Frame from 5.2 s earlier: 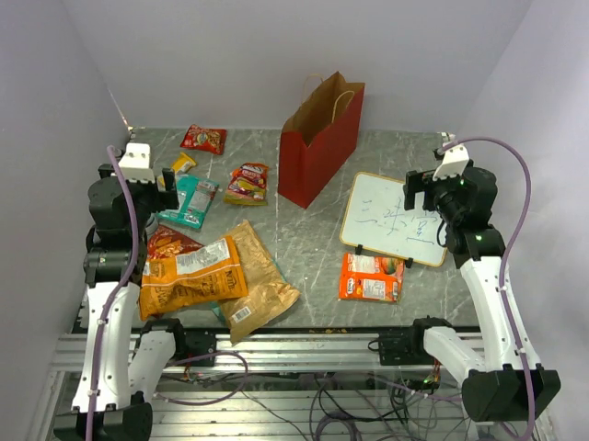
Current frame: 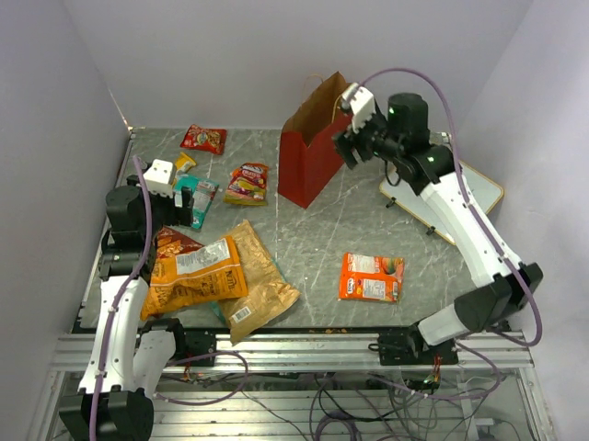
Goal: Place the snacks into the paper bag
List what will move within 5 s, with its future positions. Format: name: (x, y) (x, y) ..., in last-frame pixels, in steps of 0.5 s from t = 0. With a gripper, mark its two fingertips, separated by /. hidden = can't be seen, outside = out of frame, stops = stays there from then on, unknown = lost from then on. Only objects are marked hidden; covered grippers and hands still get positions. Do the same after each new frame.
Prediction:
red paper bag: (320, 140) (320, 140) (320, 144) (330, 163) (352, 174) (358, 172) (358, 172) (358, 172) (358, 171) (359, 170) (359, 165)
robot's left gripper: (159, 191)/(191, 199) (160, 197)/(192, 204) (160, 196)/(192, 204) (162, 196)/(193, 204) (163, 197)/(195, 205) (164, 197)/(195, 206) (165, 200)/(196, 208) (166, 200)/(197, 209) stops
robot's right gripper: (335, 149)/(355, 127) (286, 143)/(298, 126) (296, 154)/(297, 152) (321, 170)/(322, 169) (349, 195)/(350, 187) (362, 179)/(377, 157) (375, 163)/(400, 154) (374, 156)/(398, 153) (379, 154)/(391, 153) (385, 148)/(389, 148) (385, 132)/(387, 132)

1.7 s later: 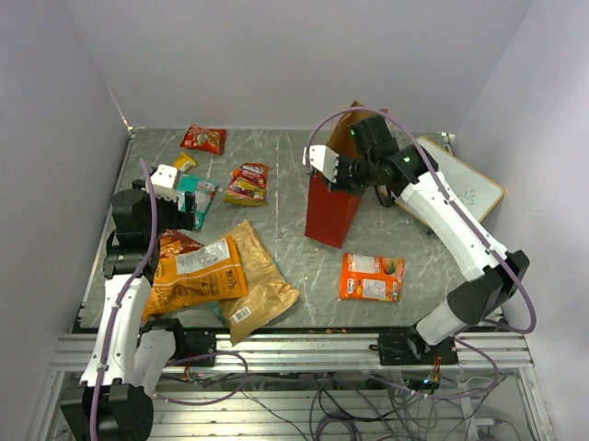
red paper bag: (345, 176) (358, 172) (358, 172) (358, 172) (358, 172) (359, 171) (360, 168) (359, 160) (349, 166) (345, 171) (346, 175)
robot's left gripper: (162, 196)/(194, 205) (164, 197)/(195, 205) (165, 198)/(196, 207) (166, 200)/(196, 209) (167, 200)/(198, 209) (168, 201)/(199, 210) (170, 201)/(200, 211) (168, 201)/(198, 213) (161, 218)/(185, 238) (115, 256)/(144, 264) (134, 268)/(153, 272)
robot's right gripper: (335, 188)/(335, 186) (359, 193)/(367, 171) (368, 157)/(391, 141) (382, 159)/(407, 154) (375, 156)/(395, 154) (380, 151)/(388, 151) (385, 146)/(386, 146) (384, 126)/(385, 126) (365, 139)/(367, 138) (364, 143)/(365, 143) (364, 146)/(365, 146)

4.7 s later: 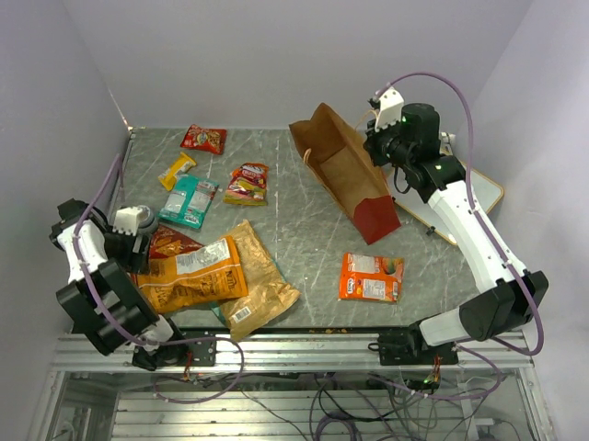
red paper bag: (346, 173) (346, 177) (345, 181) (344, 183) (343, 184) stops
large orange chip bag: (191, 277) (193, 275) (194, 273) (205, 269) (224, 266) (240, 263) (241, 264) (241, 265) (242, 266) (242, 265) (243, 261)
robot's left gripper: (124, 266)/(149, 272) (138, 270)/(154, 272) (150, 261)/(150, 261) (173, 226)/(173, 226) (214, 216)/(214, 216) (206, 225)/(207, 226) (200, 237)/(203, 241) (228, 216)/(230, 236) (254, 231)/(248, 246) (249, 243)/(244, 255) (246, 247)/(246, 247)
robot's right gripper: (364, 144)/(365, 144) (363, 148)/(365, 147) (363, 152)/(364, 151) (363, 152)/(364, 152) (362, 152)/(363, 152) (358, 154)/(359, 154) (356, 155)/(357, 155) stops

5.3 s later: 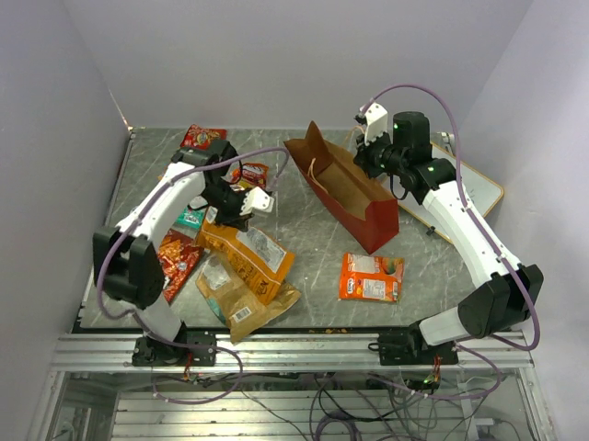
large orange chip bag: (247, 255) (270, 214) (295, 143) (321, 150) (347, 165) (354, 171) (343, 164) (342, 171) (350, 187) (350, 196) (346, 201)
robot's left gripper: (248, 231)/(248, 231) (258, 190)/(258, 190) (273, 112)/(273, 112) (315, 108)/(315, 108) (341, 134)/(341, 134) (336, 138)/(336, 138) (321, 126)/(321, 126) (328, 142)/(328, 142) (343, 157)/(343, 157) (348, 164)/(348, 164) (338, 182)/(338, 182)

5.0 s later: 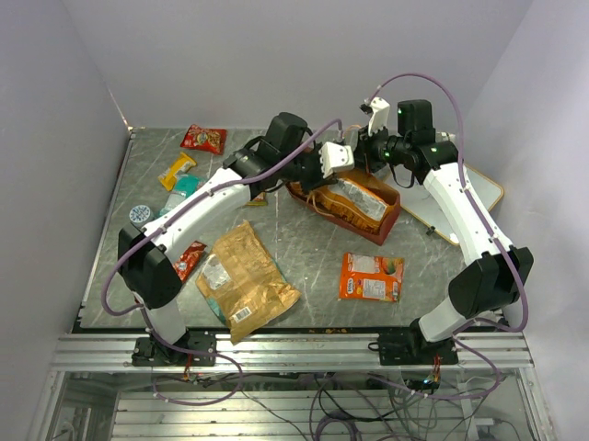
large orange chip bag: (346, 201) (340, 210) (338, 215) (337, 217) (335, 212) (334, 211) (334, 210) (340, 205) (344, 202) stops
robot's left gripper: (338, 183)/(338, 183) (332, 197)/(332, 197) (331, 210)/(331, 210) (329, 210)/(326, 217) (327, 187)/(323, 202) (252, 160)/(259, 179) (250, 246)/(247, 267) (275, 248)/(264, 267) (274, 257)/(262, 270) (268, 263)/(268, 263) (271, 252)/(271, 252)
robot's right gripper: (347, 162)/(348, 162) (347, 164)/(348, 163) (346, 166)/(347, 165) (346, 169)/(347, 168) (349, 170)/(350, 170) (350, 164)/(351, 163) (352, 162)/(353, 162) (362, 161)/(363, 161) stops

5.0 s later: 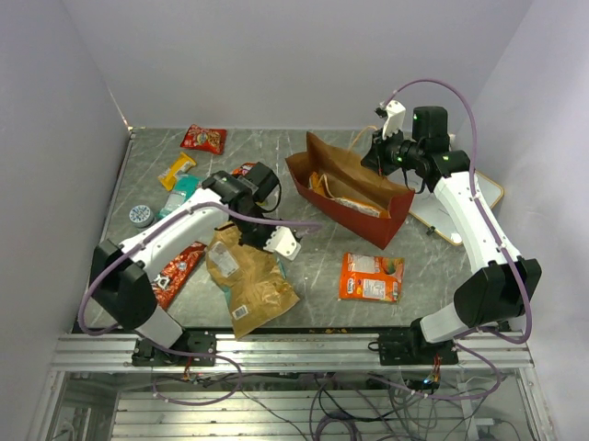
red paper bag: (352, 190) (350, 190) (344, 192) (340, 192) (336, 193) (344, 192) (342, 192) (338, 189) (339, 189) (345, 191) (346, 192)
large orange chip bag: (345, 200) (344, 202) (340, 208) (336, 210) (330, 207) (337, 204) (336, 202) stops
gold and teal chip bag: (250, 277) (267, 244) (275, 198) (291, 147) (316, 132) (310, 127) (300, 120) (315, 121) (344, 146) (354, 175) (360, 181)
robot's left gripper: (270, 251)/(270, 251) (275, 230)/(275, 230) (278, 180)/(278, 180) (293, 116)/(293, 116) (321, 103)/(321, 103) (308, 97)/(308, 97) (293, 87)/(293, 87) (316, 78)/(316, 78) (351, 111)/(351, 111) (365, 144)/(365, 144) (372, 150)/(372, 150)
robot's right gripper: (362, 162)/(363, 161) (361, 163)/(362, 162) (357, 166)/(357, 166) (354, 165)/(355, 165) (352, 159)/(353, 159) (354, 155)/(355, 155) (351, 155)/(352, 155) (349, 154)/(350, 154) (350, 154)/(351, 153) (357, 151)/(358, 151) (356, 151)/(357, 151)

